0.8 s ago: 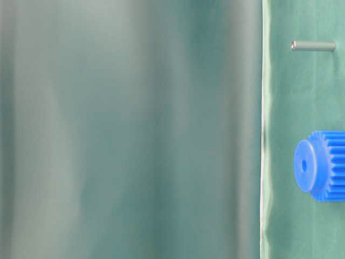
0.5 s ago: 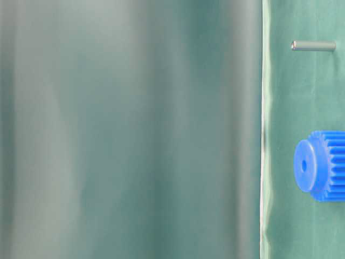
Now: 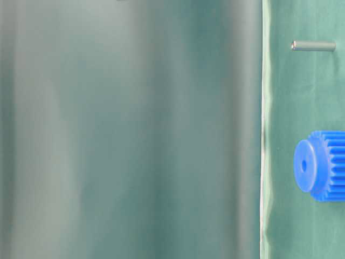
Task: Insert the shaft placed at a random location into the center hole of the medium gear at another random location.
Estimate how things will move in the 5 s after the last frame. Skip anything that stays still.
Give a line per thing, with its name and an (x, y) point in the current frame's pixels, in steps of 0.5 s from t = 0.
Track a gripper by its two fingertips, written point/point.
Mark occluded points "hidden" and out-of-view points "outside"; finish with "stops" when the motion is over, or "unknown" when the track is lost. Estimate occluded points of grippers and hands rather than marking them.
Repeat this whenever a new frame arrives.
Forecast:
silver metal shaft: (314, 46) (314, 46) (314, 46) (314, 46) (314, 46) (297, 48) (272, 63) (269, 93) (265, 123) (269, 141) (273, 158)
black robot gripper: outside outside outside (309, 49)/(290, 45) (304, 50)/(293, 47) (284, 51)/(280, 48) (258, 66)/(255, 63) (255, 96)/(251, 93) (251, 126)/(248, 123) (254, 145)/(251, 141) (259, 162)/(255, 158)

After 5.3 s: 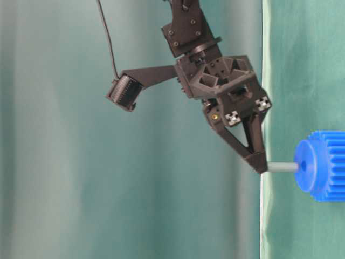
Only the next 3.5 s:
silver metal shaft: (276, 167) (282, 167) (280, 167) (273, 165) (286, 166) (300, 166) (309, 165) (310, 165)
black robot gripper: (261, 172)/(258, 167) (269, 172)/(265, 168) (267, 172)/(263, 168) (260, 170)/(256, 166) (274, 172)/(271, 167) (288, 172)/(285, 167) (298, 171)/(294, 167) (299, 171)/(295, 167)

